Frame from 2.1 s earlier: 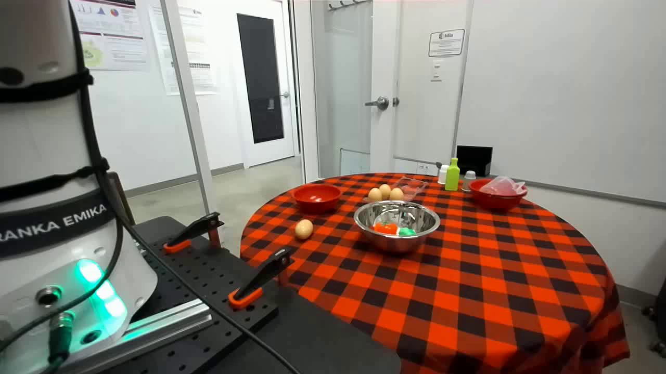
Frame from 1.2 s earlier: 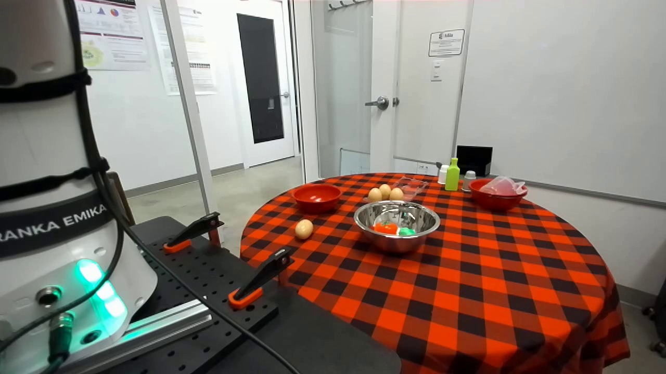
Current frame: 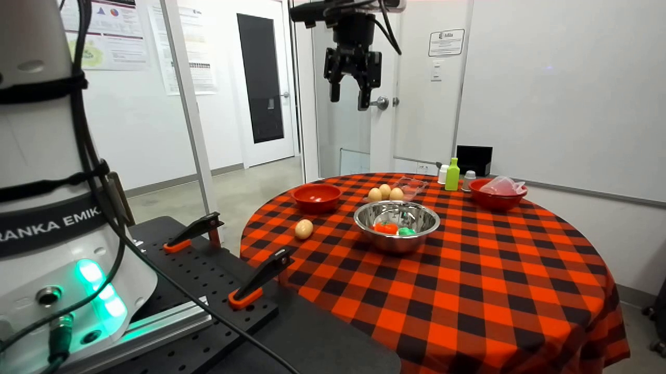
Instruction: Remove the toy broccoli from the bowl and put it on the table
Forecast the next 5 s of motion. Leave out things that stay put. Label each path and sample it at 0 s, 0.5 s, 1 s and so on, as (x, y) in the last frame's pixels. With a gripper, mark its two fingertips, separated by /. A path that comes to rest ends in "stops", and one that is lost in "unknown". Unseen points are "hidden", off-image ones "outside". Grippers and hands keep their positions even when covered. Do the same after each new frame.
green toy broccoli: (406, 233) (406, 233) (406, 233) (406, 233) (406, 233) (406, 233) (406, 233) (406, 234) (406, 233) (407, 231) (405, 214)
gripper: (364, 112)/(337, 104) (385, 149)/(361, 139) (399, 178)/(380, 166) (409, 202)/(393, 188) (411, 221)/(398, 205) (409, 231)/(398, 216) (408, 240)/(398, 224) (409, 246)/(399, 229) (412, 249)/(402, 234) (411, 247)/(405, 238) (413, 231)/(407, 222)

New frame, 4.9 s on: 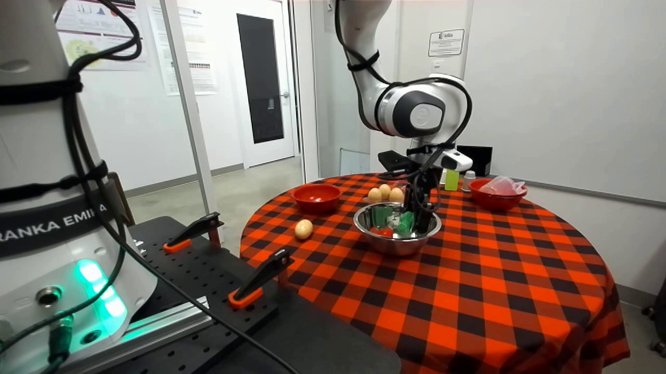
green toy broccoli: (408, 220) (386, 172) (330, 156) (305, 167) (307, 183) (317, 197) (327, 212) (332, 220) (333, 223) stops
gripper: (413, 236)/(407, 228) (396, 186)/(391, 178) (335, 167)/(331, 159) (310, 177)/(306, 170) (313, 196)/(307, 189) (330, 211)/(323, 205) (339, 224)/(331, 218) (341, 233)/(332, 224) (344, 233)/(331, 221) (334, 228)/(328, 213) (340, 206)/(335, 192)

